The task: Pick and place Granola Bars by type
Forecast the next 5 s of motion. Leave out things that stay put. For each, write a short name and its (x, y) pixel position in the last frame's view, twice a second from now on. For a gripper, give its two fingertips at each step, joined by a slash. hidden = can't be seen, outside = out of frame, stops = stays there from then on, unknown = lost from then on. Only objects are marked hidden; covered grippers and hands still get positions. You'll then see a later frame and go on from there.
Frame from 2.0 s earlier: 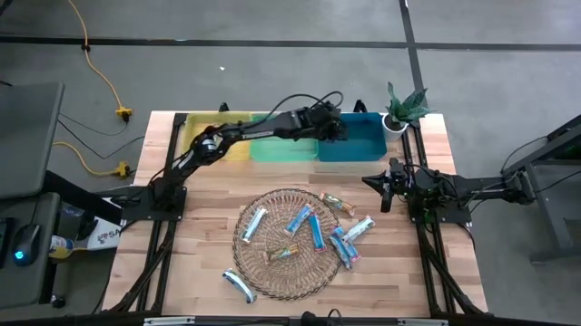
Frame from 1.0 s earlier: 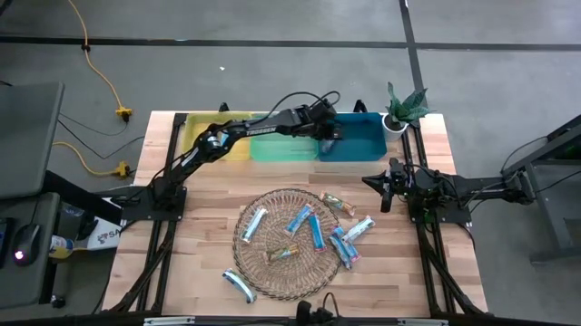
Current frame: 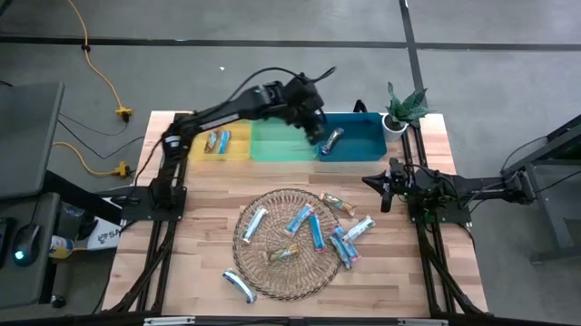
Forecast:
robot's left gripper: (318, 121)/(321, 127) (279, 140)/(281, 148) (226, 165)/(226, 174) (210, 212)/(207, 220) (216, 249)/(211, 257) (224, 270)/(218, 277) (232, 281)/(225, 287) (244, 278)/(236, 287) (249, 278)/(237, 290) stops

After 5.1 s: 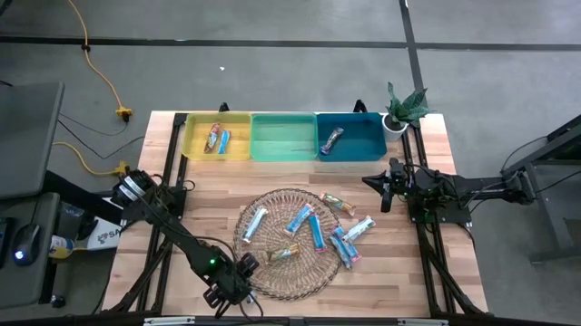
blue and white granola bar: (240, 285) (240, 285) (240, 285) hidden hidden hidden (285, 247) (310, 199) (329, 156) (344, 118) (345, 118)
robot's left gripper: (248, 281)/(236, 292) (246, 282)/(239, 289) (244, 284)/(240, 288) (241, 284)/(239, 286) (235, 282)/(233, 284) (251, 279)/(249, 281) (292, 254)/(290, 257) (316, 208)/(314, 211) (325, 131)/(326, 134) (347, 107)/(349, 108) (338, 112)/(340, 112)

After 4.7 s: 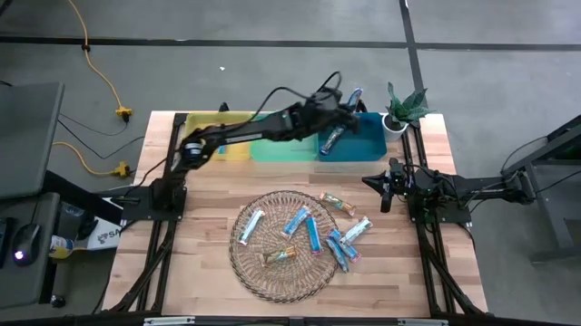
blue and white granola bar: (350, 103) (342, 128) (340, 137) (342, 141) stops
robot's left gripper: (351, 103)/(353, 104) (332, 123)/(334, 124) (336, 133)/(338, 134) (337, 132)/(344, 134) (346, 120)/(353, 125) (339, 107)/(343, 113) (312, 111)/(316, 118) (259, 131)/(264, 136) (234, 179)/(240, 180) (239, 212)/(246, 214) (246, 223)/(252, 227)

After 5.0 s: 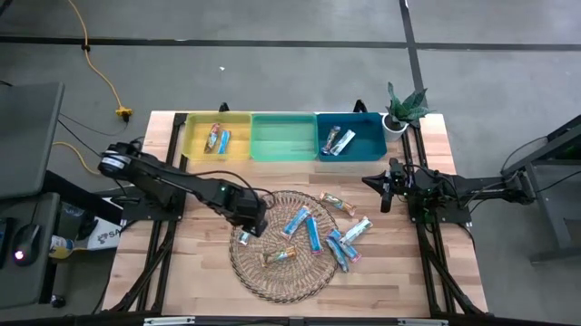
teal and white granola bar: (251, 226) (251, 226) (251, 226) (251, 226) (252, 227) (257, 222) (264, 210) (270, 179) (267, 163) (267, 128) (272, 81)
robot's left gripper: (246, 223)/(252, 227) (246, 219)/(255, 225) (246, 221)/(255, 226) (247, 225)/(256, 231) (248, 225)/(255, 230) (249, 229)/(253, 232) (267, 211)/(269, 215) (274, 182)/(272, 187) (273, 170)/(271, 175) (271, 117)/(270, 123) (275, 81)/(277, 81)

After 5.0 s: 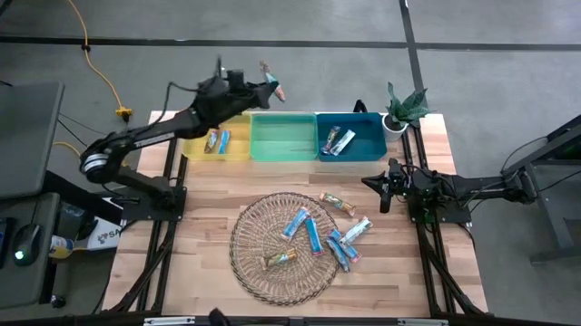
teal and white granola bar: (272, 81) (272, 118) (269, 135) (268, 138) stops
robot's left gripper: (275, 81)/(277, 81) (271, 116)/(275, 116) (267, 133)/(272, 134) (265, 136)/(270, 137) (263, 137)/(272, 139) (272, 115)/(282, 121) (272, 110)/(279, 119) (249, 158)/(252, 169) (234, 185)/(234, 198) (242, 209)/(242, 222) (268, 238)/(271, 250)

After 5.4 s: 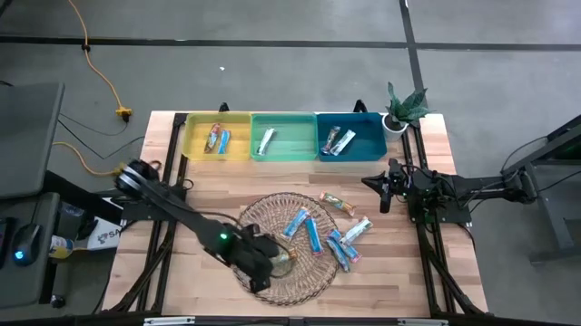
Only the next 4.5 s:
brown and teal granola bar: (280, 259) hidden hidden hidden hidden hidden hidden (276, 193) (277, 178) (277, 122)
robot's left gripper: (269, 251)/(272, 266) (272, 251)/(276, 265) (274, 249)/(277, 263) (275, 251)/(278, 264) (277, 255)/(278, 263) (277, 259)/(278, 262) (283, 247)/(284, 251) (275, 209)/(276, 213) (275, 183)/(276, 188) (279, 116)/(282, 119)

